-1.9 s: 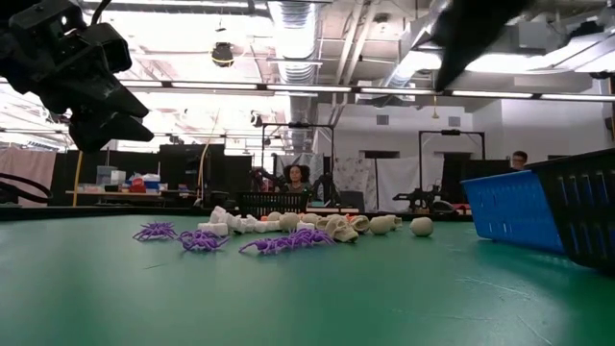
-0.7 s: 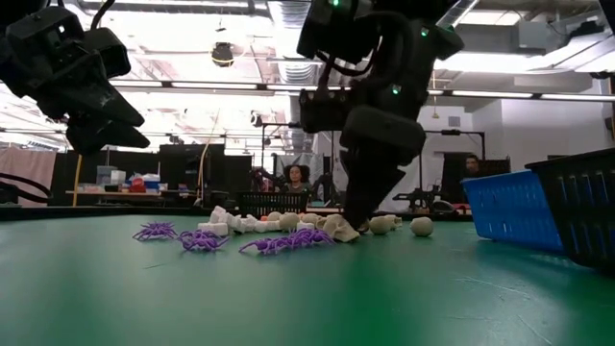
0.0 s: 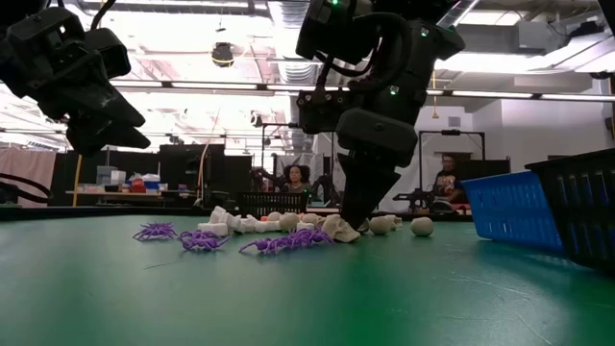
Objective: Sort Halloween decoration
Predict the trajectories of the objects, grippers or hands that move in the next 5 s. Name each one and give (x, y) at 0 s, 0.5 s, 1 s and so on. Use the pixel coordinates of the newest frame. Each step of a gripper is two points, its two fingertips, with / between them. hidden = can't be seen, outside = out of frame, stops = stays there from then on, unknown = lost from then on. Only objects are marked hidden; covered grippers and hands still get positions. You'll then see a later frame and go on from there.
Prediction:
purple toy spider: (308, 235) (308, 235) (308, 235) (308, 235) (308, 235) (309, 231) (362, 189) (427, 136) hidden hidden hidden
robot's right gripper: (346, 240)/(346, 240) (342, 208)/(342, 208) (321, 181)/(322, 181) (308, 186)/(311, 188) (317, 219)/(320, 218) (322, 241)/(325, 237) (326, 237)/(326, 236) (365, 160)/(365, 160) outside outside outside

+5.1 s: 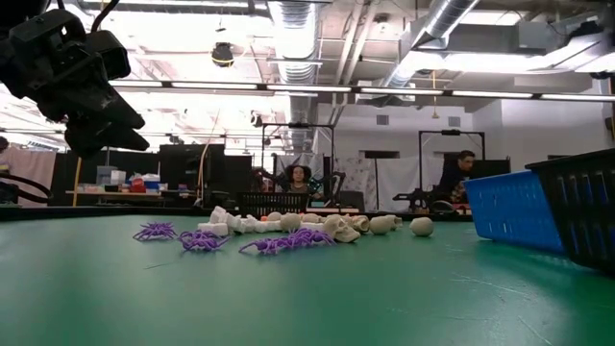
purple toy spider: (203, 242) (203, 242) (203, 242) (203, 242) (199, 238) (213, 215) (265, 136) hidden hidden hidden hidden
robot's right gripper: outside/(609, 49) (289, 18)/(290, 35) (204, 124)/(207, 132) (192, 205)/(195, 203) (201, 251)/(203, 246) (207, 246)/(207, 246) (316, 116)/(316, 116) outside outside outside (288, 39)/(290, 51)

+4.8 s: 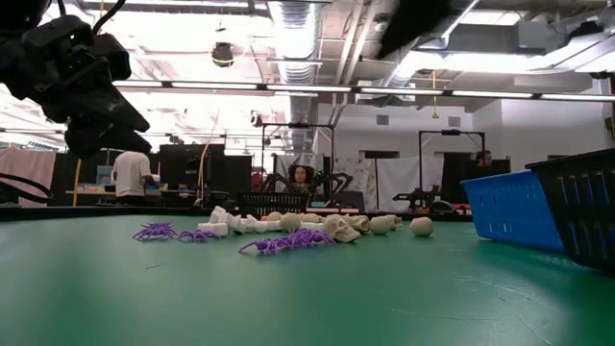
purple toy spider: (314, 237) (314, 237) (315, 237) (320, 237) (319, 237) (284, 129) (293, 141) (313, 189) (334, 237) stops
purple toy spider: (291, 240) (291, 240) (291, 240) (283, 237) (273, 237) stops
robot's right gripper: (376, 45)/(373, 57) (273, 143)/(272, 144) (297, 211)/(294, 207) (301, 245)/(297, 239) (299, 240)/(299, 240) (275, 142)/(275, 142) (262, 2)/(262, 2) outside (435, 96)/(435, 96) outside outside

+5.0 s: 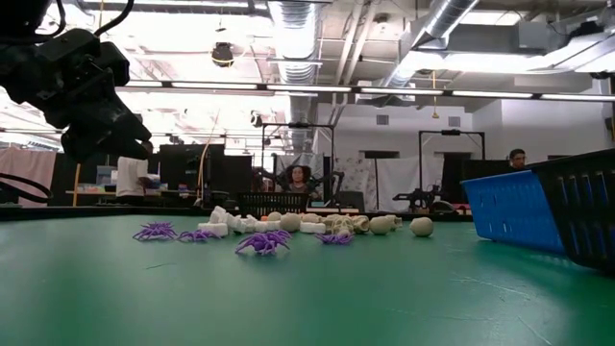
beige toy skull: (343, 228) (343, 228) (343, 228) (343, 228) hidden hidden hidden (346, 228) (345, 228) (347, 228) (355, 227)
robot's right gripper: outside outside (464, 67)/(457, 74) (324, 143)/(320, 144) (326, 198)/(321, 195) (333, 231)/(329, 226) (338, 241)/(335, 237) (331, 227)/(331, 227) (341, 156)/(341, 156) (345, 221)/(339, 215) (343, 248)/(337, 239)

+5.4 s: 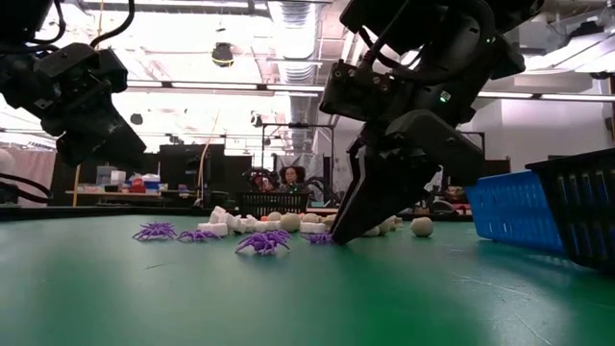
purple toy spider: (319, 237) (305, 237) (305, 237) (304, 237) (299, 237) (295, 236) stops
robot's right gripper: (339, 252)/(336, 246) (336, 249)/(336, 248) (317, 206)/(317, 205) (301, 205)/(302, 201) (309, 247)/(309, 239) (313, 247)/(314, 246) (308, 236)/(308, 236) (289, 187)/(290, 185) (282, 211)/(288, 205) (294, 240)/(300, 234) (298, 237)/(298, 237)

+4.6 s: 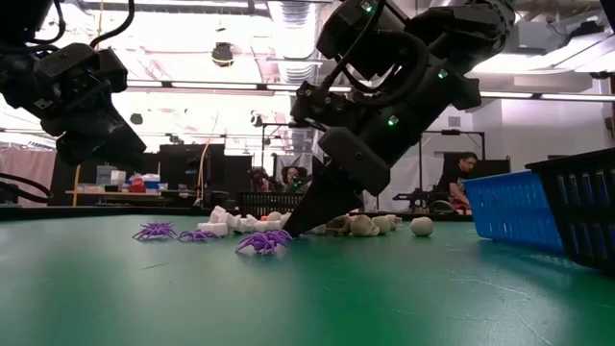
robot's right gripper: (296, 240)/(300, 235) (298, 238)/(298, 237) (304, 188)/(305, 188) outside outside outside (393, 8)/(386, 28) (285, 149)/(283, 156) (285, 221)/(282, 219) (287, 226)/(286, 224) (287, 227)/(286, 225)

